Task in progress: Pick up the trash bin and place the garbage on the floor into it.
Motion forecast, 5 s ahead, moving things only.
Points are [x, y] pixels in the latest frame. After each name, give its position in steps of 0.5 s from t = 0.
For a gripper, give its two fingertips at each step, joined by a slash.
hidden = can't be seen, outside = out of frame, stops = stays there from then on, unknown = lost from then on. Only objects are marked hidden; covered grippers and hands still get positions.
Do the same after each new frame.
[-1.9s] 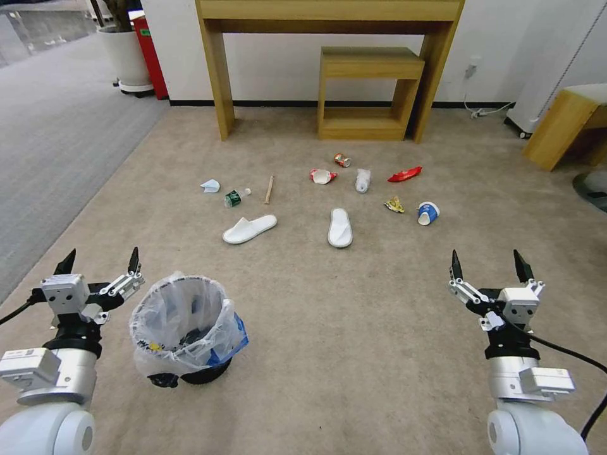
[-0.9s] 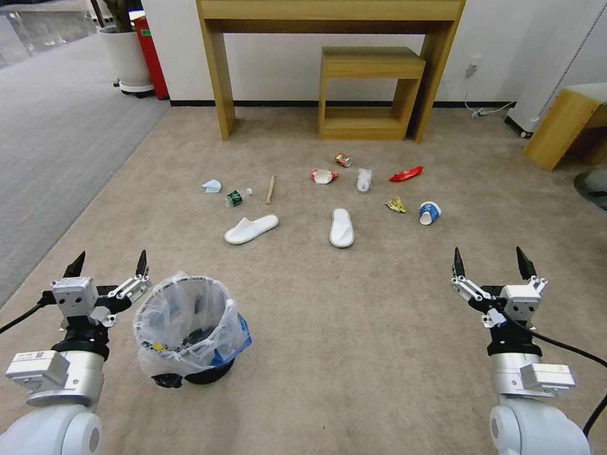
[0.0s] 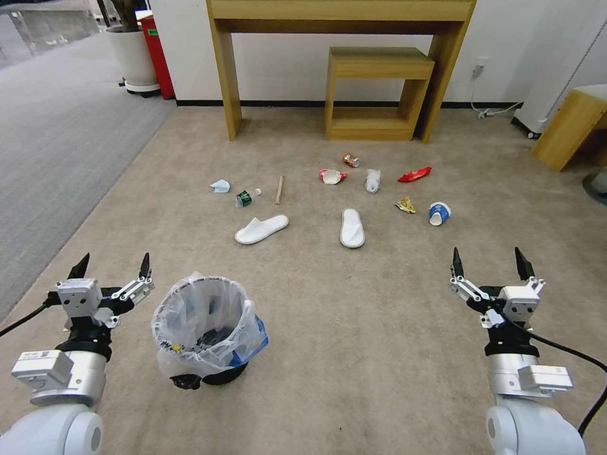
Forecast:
trash bin with plastic liner: [209, 331] [197, 362] [189, 394] [190, 393] [191, 392] [191, 392] [191, 392] [200, 387] [209, 383] [212, 376] [212, 362]
white slipper: [352, 228] [353, 242] [356, 255] stops
white slipper: [261, 229] [258, 243] [256, 256] stops
robot's left gripper: [91, 260]/[150, 258] [95, 262]/[153, 261] [96, 264]/[153, 263] [106, 326]/[156, 321] [120, 361]/[165, 354] [128, 364]/[171, 357] [131, 369]/[170, 364] [151, 368]/[164, 366] [161, 367]/[165, 367] [165, 364]/[166, 364] [165, 352]/[165, 352]

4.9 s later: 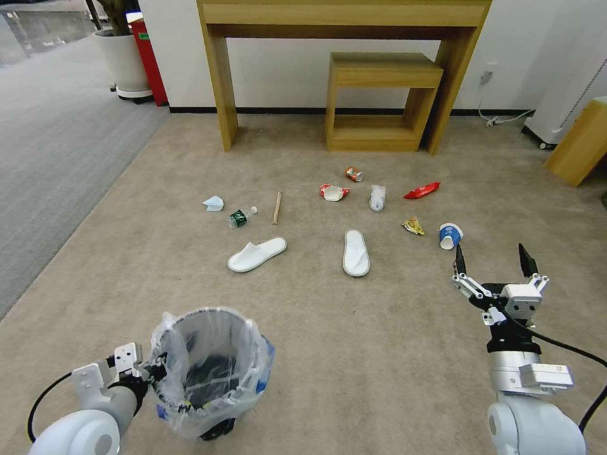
trash bin with plastic liner: [212, 372] [209, 324] [173, 289] [147, 284] [129, 284] [122, 287] [120, 288] [121, 288] [124, 289] [128, 291] [129, 291]
white slipper: [356, 253] [356, 253] [356, 253] [356, 253] [356, 255] [358, 269] [362, 291] [366, 305] [367, 310] [372, 336] [382, 380]
white slipper: [256, 255] [256, 255] [256, 255] [256, 255] [256, 257] [253, 271] [250, 292] [248, 306] [248, 312] [244, 338] [239, 382]
robot's left gripper: [165, 357]/[166, 356] [160, 319]/[161, 319] [127, 297]/[127, 296] [85, 290]/[86, 290] [71, 293]/[72, 292] [71, 295]/[72, 295] [67, 297]/[67, 297] [69, 298]/[69, 297] [72, 298]/[72, 298] [75, 298]/[76, 297] [77, 298]/[78, 297]

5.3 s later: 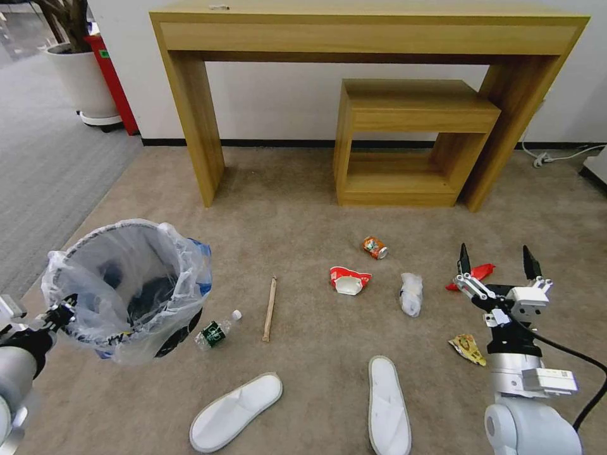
trash bin with plastic liner: [128, 290] [127, 291] [128, 291] [128, 291] [131, 292] [134, 292] [135, 292] [137, 292] [142, 294] [156, 298] [193, 312]
white slipper: [389, 408] [388, 405] [387, 404] [387, 404] [387, 404] [386, 403] [383, 402] [381, 401] [380, 390] [376, 360] [366, 276]
robot's left gripper: [76, 298]/[76, 298] [76, 299]/[76, 298] [77, 298]/[77, 297] [74, 298]/[75, 297] [81, 296]/[81, 296] [80, 296]/[81, 296] [81, 296]/[81, 296] [84, 296]/[84, 296] [91, 297]/[91, 297] [109, 296]/[109, 296] [142, 302]/[143, 301]
robot's right gripper: [525, 250]/[463, 247] [522, 254]/[460, 251] [435, 312]/[394, 307] [384, 375]/[349, 368] [401, 392]/[365, 384] [406, 404]/[369, 396] [405, 415]/[368, 408] [391, 409]/[372, 406] [382, 400]/[382, 400] [376, 348]/[376, 348] [373, 274]/[373, 274]

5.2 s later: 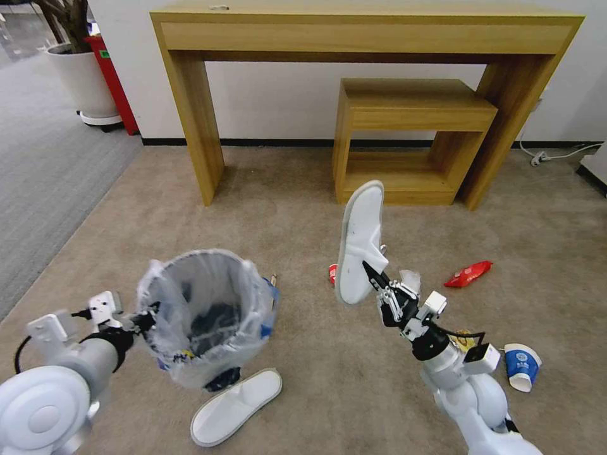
trash bin with plastic liner: [208, 318] [253, 343] [292, 365] [303, 366] [295, 358] [278, 346] [221, 315] [151, 293] [119, 289] stops
white slipper: [361, 243] [307, 241] [263, 265] [259, 282] [296, 351] [278, 336] [221, 308] [155, 287] [122, 283] stops
white slipper: [235, 408] [235, 408] [235, 408] [235, 408] [235, 408] [235, 408] [235, 408] [235, 408] [243, 408] [275, 408] [301, 408]
robot's left gripper: [159, 306]/[159, 305] [207, 325]/[208, 324] [245, 335]/[245, 335] [259, 335]/[259, 335] [249, 331]/[249, 331] [235, 322]/[235, 322] [168, 299]/[169, 299] [91, 288]/[92, 288] [65, 290]/[65, 290] [71, 290]/[72, 289] [67, 292]/[67, 292]
robot's right gripper: [364, 264]/[364, 264] [314, 265]/[314, 265] [277, 286]/[277, 286] [277, 299]/[276, 300] [286, 288]/[276, 318] [304, 282]/[286, 337] [408, 230]/[367, 244] [458, 240]/[410, 243] [449, 247]/[402, 249] [451, 249]/[405, 249] [412, 303]/[373, 294]

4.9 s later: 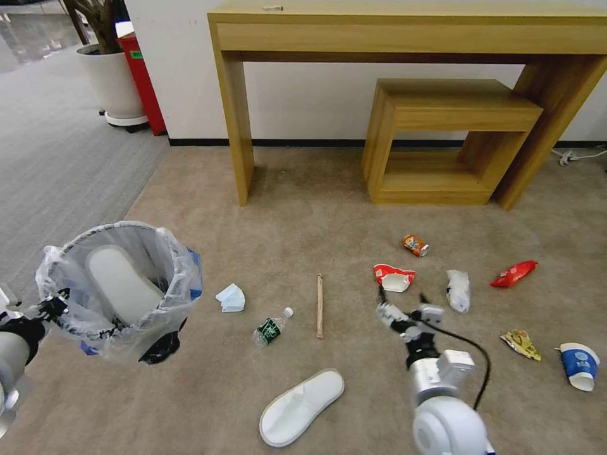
trash bin with plastic liner: [121, 292] [121, 292] [124, 292] [128, 294] [134, 297] [140, 298] [139, 297] stops
white slipper: [124, 286] [124, 287] [127, 288] [130, 289] [135, 292] stops
robot's left gripper: [67, 292]/[67, 291] [67, 293]/[68, 293] [72, 294]/[72, 293] [76, 294]/[77, 294] [83, 297]/[83, 297] [94, 298]/[94, 297] [90, 298]/[90, 298] [81, 299]/[82, 299] stops
robot's right gripper: [426, 291]/[385, 284] [378, 339]/[343, 328] [343, 373]/[309, 361] [347, 373]/[312, 363] [343, 342]/[307, 342] [329, 333]/[304, 353] [300, 351]/[296, 388] [311, 385]/[324, 427] [311, 390]/[325, 431] [313, 381]/[324, 420] [308, 371]/[318, 409]

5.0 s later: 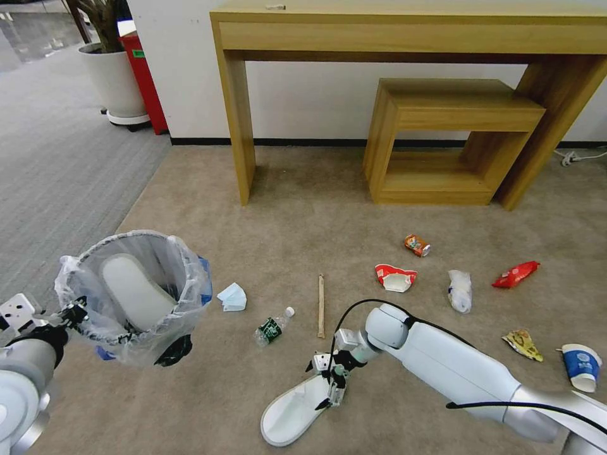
trash bin with plastic liner: [135, 298] [134, 298] [133, 297] [132, 297] [131, 297] [132, 297] [163, 303] [199, 311] [228, 319] [261, 330] [271, 325]
white slipper: [138, 294] [136, 294] [135, 294] [134, 293] [134, 293] [134, 293] [164, 299] [198, 305] [225, 310] [259, 320] [268, 317]
white slipper: [302, 408] [302, 408] [302, 408] [302, 408] [303, 408] [307, 398] [318, 330] [322, 254] [292, 202] [245, 209] [221, 236]
robot's left gripper: [84, 300]/[85, 299] [83, 300]/[83, 300] [83, 301]/[83, 300] [81, 300]/[81, 300] [81, 299]/[81, 299] [81, 300]/[81, 299] [100, 299]/[100, 299] [156, 303]/[157, 303] [179, 304]/[179, 304] [217, 313]/[217, 312] [223, 306]/[224, 306]
robot's right gripper: [308, 371]/[318, 409] [291, 376]/[302, 414] [291, 383]/[301, 420] [294, 395]/[301, 419] [300, 403]/[301, 407] [303, 394]/[303, 394] [318, 323]/[318, 323] [341, 248]/[341, 249] [320, 205]/[320, 205] [275, 216]/[275, 216] [249, 248]/[249, 248]

